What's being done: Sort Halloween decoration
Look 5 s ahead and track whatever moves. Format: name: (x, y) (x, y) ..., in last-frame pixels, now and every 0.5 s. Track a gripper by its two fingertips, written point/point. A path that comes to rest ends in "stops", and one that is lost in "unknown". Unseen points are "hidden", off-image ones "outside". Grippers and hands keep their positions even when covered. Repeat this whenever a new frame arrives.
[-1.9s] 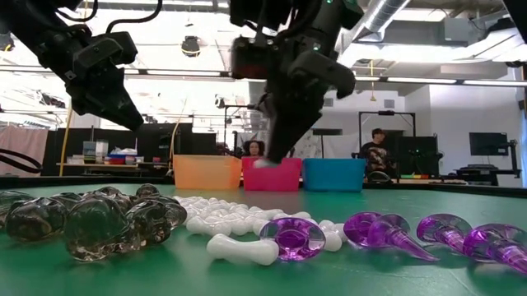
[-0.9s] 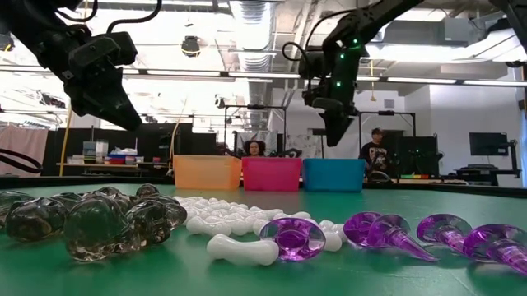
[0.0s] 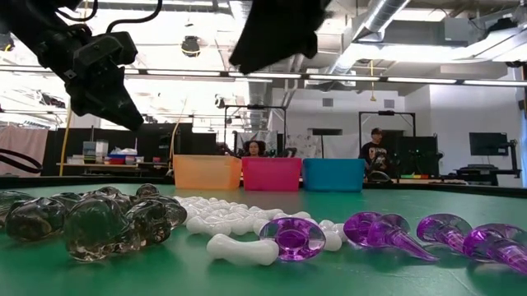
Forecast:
white plastic bone: (295, 219) (295, 219) (295, 219) (295, 219) (313, 202) hidden hidden hidden hidden hidden hidden
robot's right gripper: (233, 62)/(242, 72) (268, 130)/(264, 142) (315, 215)/(295, 211) (305, 225)/(296, 222) (315, 213)/(315, 213) (328, 135)/(328, 135) (335, 124)/(336, 124) (310, 125)/(313, 128) (268, 113)/(269, 118) (255, 162)/(259, 165) (261, 186)/(263, 186)

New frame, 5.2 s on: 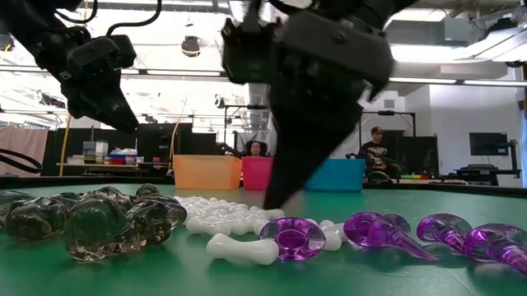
white plastic bone: (268, 215) (273, 216) (273, 216) (346, 210) (416, 201) (408, 196) (400, 192) (393, 190) (387, 188) stops
robot's left gripper: (132, 131)/(135, 126) (132, 131)/(135, 126) (132, 131)/(135, 126) (132, 131)/(135, 126) (130, 132)/(134, 127) (135, 128)/(139, 123) (137, 127)/(140, 123) (137, 126)/(140, 123) (137, 127)/(140, 123) (138, 125)/(142, 122) (140, 125)/(145, 121)
robot's right gripper: (272, 207)/(274, 205) (282, 212)/(285, 210) (265, 182)/(271, 186) (285, 216)/(289, 216) (385, 131)/(384, 132) (439, 168)/(439, 166) (409, 178)/(408, 177) (398, 197)/(398, 196) (385, 181)/(385, 181) (384, 165)/(384, 165) (392, 179)/(392, 179)

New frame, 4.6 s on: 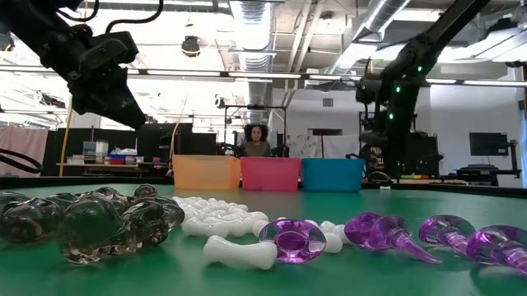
robot's right gripper: (387, 170)/(387, 170) (392, 177)/(392, 177) (388, 168)/(388, 168) (386, 183)/(386, 183) (373, 179)/(373, 179) (393, 188)/(393, 188) (388, 163)/(388, 163) (386, 173)/(393, 172) (392, 185)/(395, 184) (400, 201)/(402, 200) (396, 196)/(396, 196)

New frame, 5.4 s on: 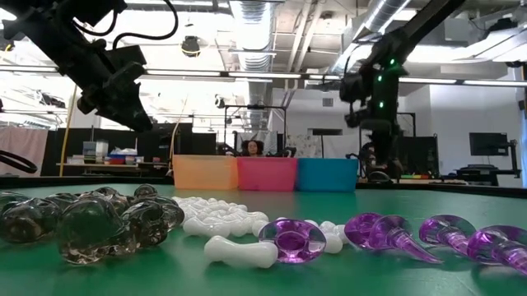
translucent purple witch hat: (448, 234) (448, 234) (448, 234) (448, 234) (448, 234) (446, 234) (444, 234) (426, 224) (377, 188) (291, 140) (243, 188)
robot's right gripper: (379, 164)/(379, 164) (324, 133)/(325, 133) (319, 141)/(323, 140) (332, 102)/(333, 117) (374, 80)/(358, 111) (453, 169)/(417, 177) (467, 229)/(426, 224) (435, 226)/(431, 226) (374, 167)/(373, 167) (275, 122)/(275, 122) (263, 128)/(264, 129)

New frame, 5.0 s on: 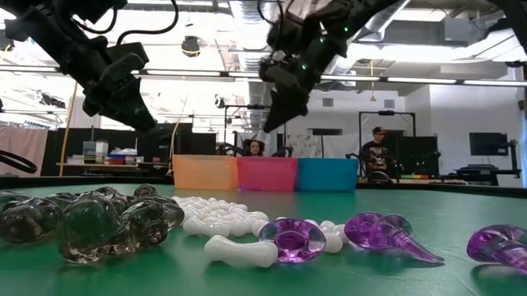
translucent purple witch hat: (243, 188) (243, 188) (242, 188) (238, 179) (230, 156) (250, 143) hidden hidden hidden hidden hidden
robot's left gripper: (146, 128)/(152, 126) (146, 129)/(152, 127) (146, 129)/(151, 127) (146, 129)/(151, 127) (145, 130)/(151, 127) (145, 130)/(151, 127) (145, 130)/(151, 127) (150, 126)/(155, 122) (164, 110)/(169, 103) (179, 84)/(182, 72) (183, 73)/(185, 61)
robot's right gripper: (263, 128)/(264, 129) (238, 165)/(243, 165) (238, 187)/(250, 186) (240, 191)/(241, 190) (221, 159)/(222, 159) (256, 136)/(256, 136) (260, 134)/(267, 136) (294, 7)/(294, 17) outside outside outside

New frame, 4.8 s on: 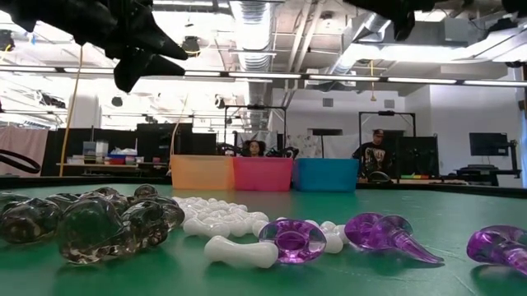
robot's left gripper: (182, 73)/(185, 61) (183, 72)/(186, 62) (189, 45)/(190, 32) (183, 30)/(184, 18) (171, 26)/(172, 13) (169, 43)/(171, 32) (167, 50)/(169, 39) (165, 54)/(168, 44) (162, 60)/(166, 50) (158, 67)/(162, 58) (158, 67)/(162, 58)
robot's right gripper: outside outside outside outside outside (374, 58)/(370, 75) outside/(489, 107) outside outside/(510, 239) outside/(525, 240) (477, 234)/(476, 234)

